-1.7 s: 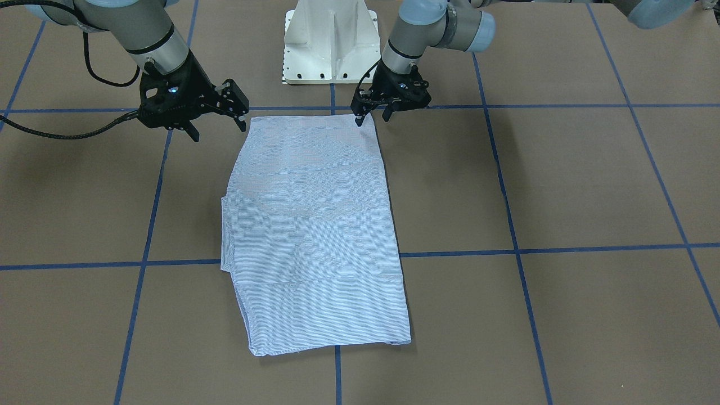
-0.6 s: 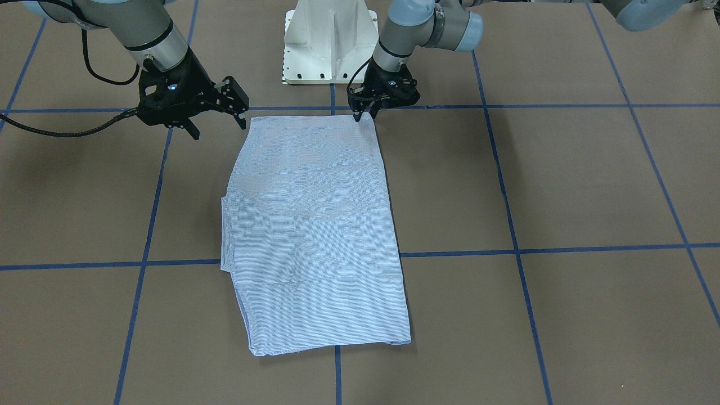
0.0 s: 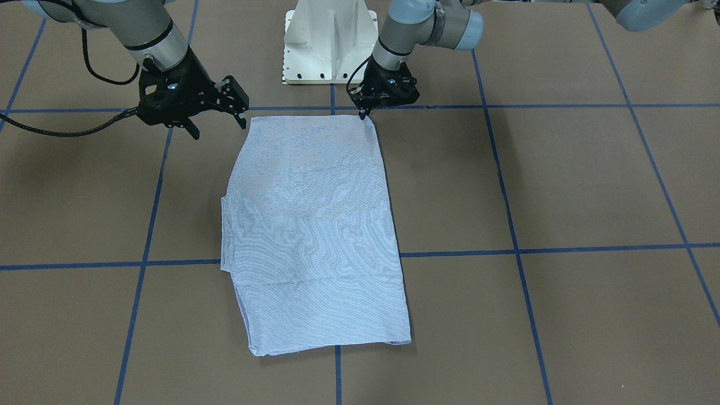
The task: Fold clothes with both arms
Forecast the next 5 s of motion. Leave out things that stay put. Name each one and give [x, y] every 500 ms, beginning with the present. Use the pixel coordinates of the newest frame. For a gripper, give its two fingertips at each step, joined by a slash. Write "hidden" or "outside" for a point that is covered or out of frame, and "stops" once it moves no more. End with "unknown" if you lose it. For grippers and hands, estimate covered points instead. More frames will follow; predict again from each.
robot's right gripper: [243, 127]/[200, 136] [243, 127]/[200, 137] [249, 126]/[207, 133] [275, 122]/[236, 121] [286, 119]/[252, 112] [284, 125]/[252, 114] [280, 128]/[251, 113] [279, 130]/[251, 115] [278, 132]/[251, 117] [270, 132]/[259, 125] [265, 131]/[264, 130]

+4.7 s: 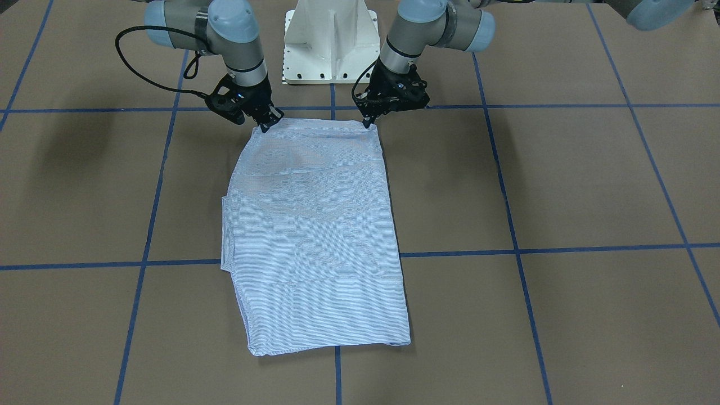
light blue striped garment: [315, 235] [314, 221] [313, 206] [312, 190] [311, 165] [311, 140] [313, 146] [316, 159] [313, 174] [310, 188] [307, 200]
robot's left gripper: [366, 127]/[366, 127] [365, 126]/[365, 126] [363, 108]/[363, 108] [370, 81]/[369, 81] [381, 47]/[380, 47] [377, 26]/[376, 26] [376, 49]/[376, 49] [370, 111]/[370, 111] [365, 154]/[364, 154] [362, 205]/[361, 205] [356, 226]/[355, 226]
robot's right gripper: [266, 131]/[263, 129] [266, 128]/[265, 127] [269, 110]/[268, 110] [272, 72]/[272, 72] [267, 33]/[266, 33] [263, 34]/[262, 34] [269, 49]/[268, 48] [268, 90]/[267, 90] [256, 140]/[255, 140] [253, 169]/[252, 168] [254, 190]/[253, 189]

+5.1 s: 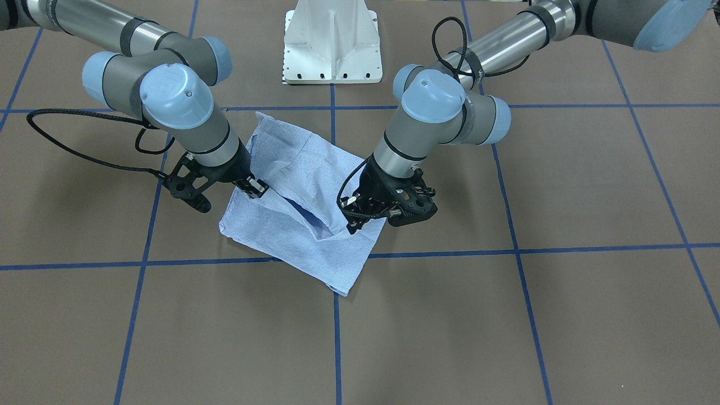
robot's left gripper: [352, 231]/[351, 231] [348, 240]/[348, 241] [357, 245]/[344, 247] [387, 245]/[351, 254] [449, 218]/[411, 221] [554, 203]/[507, 201] [714, 197]/[655, 187] outside outside outside outside
robot's right gripper: [254, 194]/[253, 193] [248, 203]/[247, 202] [249, 212]/[235, 202] [258, 218]/[226, 198] [210, 221]/[171, 205] [83, 214]/[25, 210] outside outside outside outside outside

